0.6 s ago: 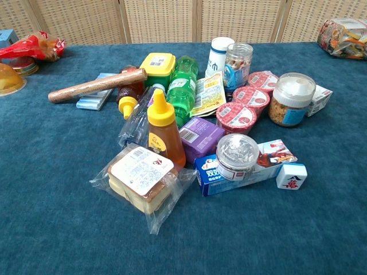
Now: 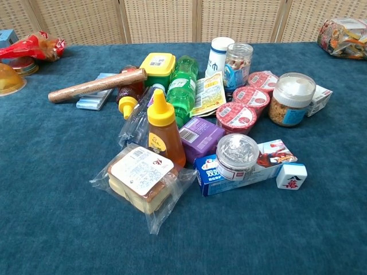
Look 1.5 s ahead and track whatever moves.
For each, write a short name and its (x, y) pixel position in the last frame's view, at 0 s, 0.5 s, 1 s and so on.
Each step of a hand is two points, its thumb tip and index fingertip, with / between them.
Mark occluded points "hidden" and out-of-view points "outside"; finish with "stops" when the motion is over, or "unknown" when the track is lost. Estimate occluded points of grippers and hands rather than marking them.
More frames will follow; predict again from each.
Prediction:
clear jar with white lid and blue label: (291, 100) (291, 100) (292, 84) (293, 68)
five-fingered robot hand: outside (304, 121)/(288, 60) (298, 101)/(287, 49) (292, 81)/(287, 38)

